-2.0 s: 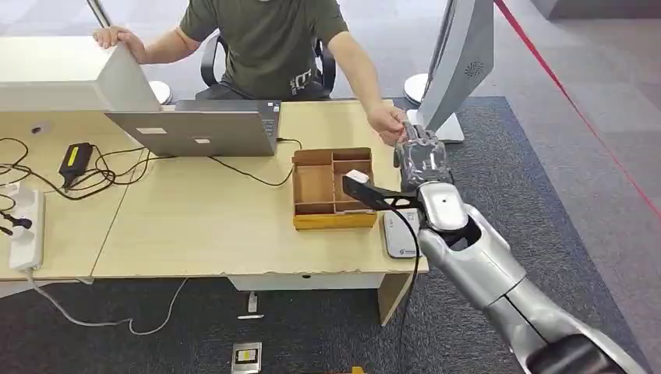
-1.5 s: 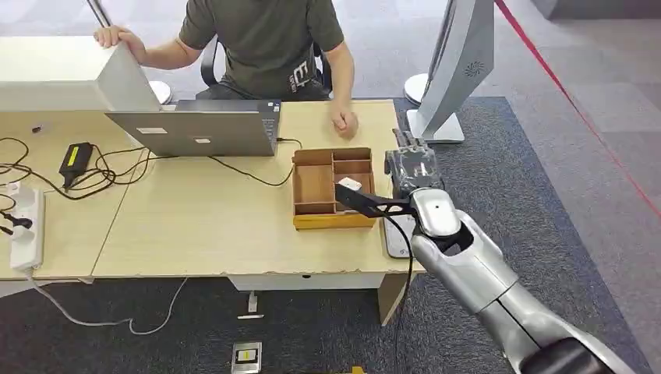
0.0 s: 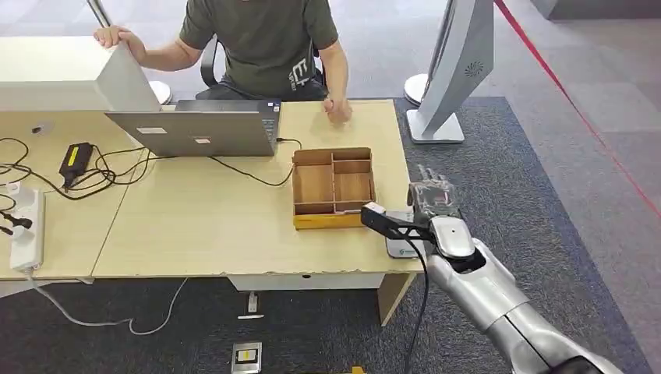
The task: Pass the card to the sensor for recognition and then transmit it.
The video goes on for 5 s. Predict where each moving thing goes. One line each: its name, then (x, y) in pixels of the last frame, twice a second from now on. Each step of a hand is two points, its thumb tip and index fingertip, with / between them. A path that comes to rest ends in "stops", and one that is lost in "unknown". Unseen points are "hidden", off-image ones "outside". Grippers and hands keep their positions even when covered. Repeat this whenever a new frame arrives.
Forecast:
robot hand: (412, 199)/(419, 166) (410, 207)/(417, 176) (408, 215)/(414, 186) (406, 223)/(412, 195) (409, 219)/(417, 190) (415, 194)/(423, 164) (416, 147)/(424, 112) (384, 131)/(395, 92) (384, 133)/(395, 97) (382, 139)/(395, 103) (386, 140)/(385, 105)
human hand on the right: (326, 105)/(332, 113) (305, 70)/(307, 75) (284, 35)/(283, 38) (263, 0)/(258, 0) (269, 6)/(269, 1) (286, 42)/(287, 38) (312, 105)/(313, 112) (316, 110)/(321, 119) (348, 127)/(367, 138) (367, 132)/(382, 133) (357, 115)/(365, 114)

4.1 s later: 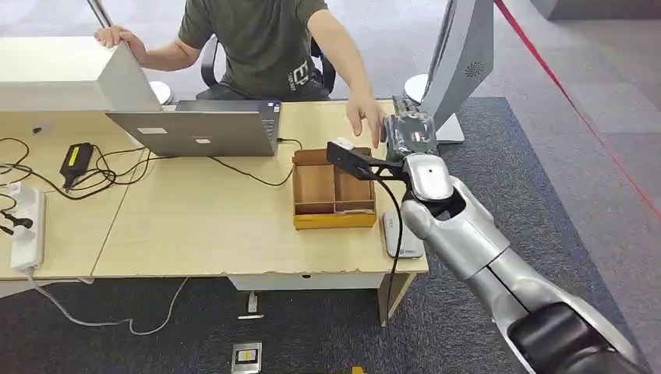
robot hand: (384, 134)/(395, 98) (381, 141)/(395, 104) (387, 139)/(383, 105) (401, 165)/(393, 128) (475, 214)/(468, 162) (473, 248)/(503, 191) (434, 283)/(458, 224) (379, 290)/(409, 229) (339, 287)/(351, 218) (340, 274)/(340, 210) (344, 250)/(346, 188)
human hand on the right: (357, 133)/(375, 146) (370, 132)/(384, 130) (354, 111)/(360, 110) (319, 122)/(324, 133) (309, 112)/(316, 122) (313, 111)/(319, 120) (311, 116)/(314, 123) (312, 112)/(315, 120) (312, 116)/(315, 124) stops

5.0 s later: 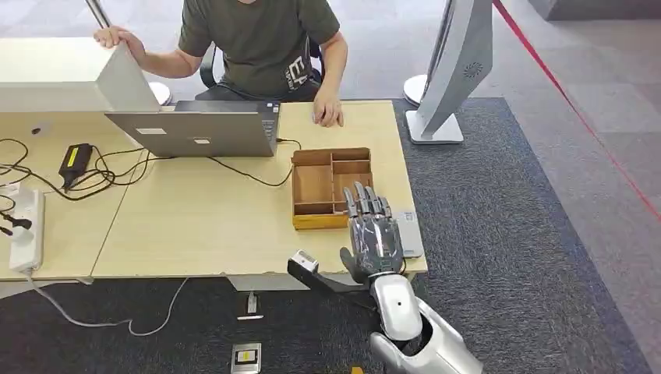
robot hand: (344, 250)/(346, 188) (351, 228)/(348, 175) (357, 217)/(353, 169) (362, 213)/(359, 166) (359, 218)/(356, 178) (356, 219)/(351, 179) (352, 218)/(347, 178) (351, 220)/(345, 181) (352, 221)/(346, 185) (356, 220)/(352, 187) (359, 220)/(357, 189)

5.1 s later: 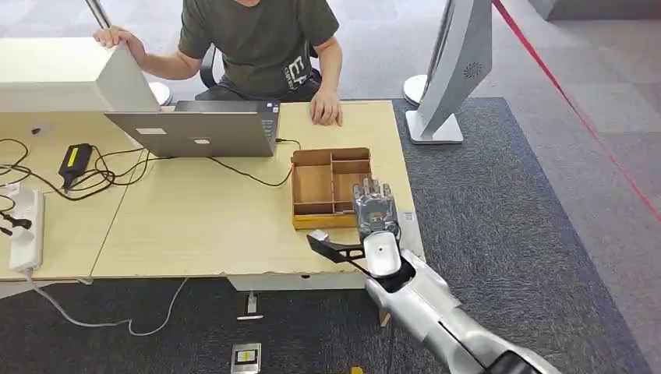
tan patterned card: (353, 213) (352, 217) (356, 219) (359, 215) (355, 198) (339, 185) (325, 179) (321, 168) (317, 157) (317, 126) (317, 94)
wooden organizer box: (334, 188) (333, 190) (334, 195) (335, 200) stops
robot hand: (359, 220)/(357, 189) (362, 220)/(365, 204) (364, 222)/(366, 208) (363, 219)/(364, 204) (355, 204)/(355, 185) (342, 192)/(339, 170) (329, 186)/(327, 163) (325, 174)/(324, 151) (321, 163)/(322, 139) (311, 159)/(326, 121) (301, 155)/(329, 103)
human hand on the right: (311, 116)/(314, 123) (311, 116)/(314, 123) (311, 116)/(314, 123) (311, 116)/(314, 123) (311, 116)/(314, 123) (311, 111)/(314, 118) (313, 109)/(317, 117) (317, 124)/(322, 133) (320, 138)/(327, 149) (319, 112)/(324, 122) (317, 85)/(321, 96)

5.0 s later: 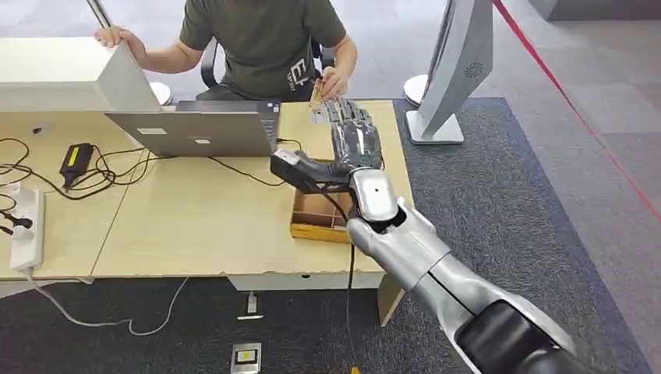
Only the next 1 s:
tan patterned card: (317, 94) (318, 102) (320, 110)
robot hand: (301, 155)/(329, 103) (411, 207)/(434, 164) (522, 259)/(538, 226)
human hand on the left: (121, 36)/(114, 45) (169, 56)/(163, 67) (218, 75)/(213, 89)
human hand on the right: (317, 85)/(321, 96) (316, 92)/(320, 104) (314, 100)/(319, 112)

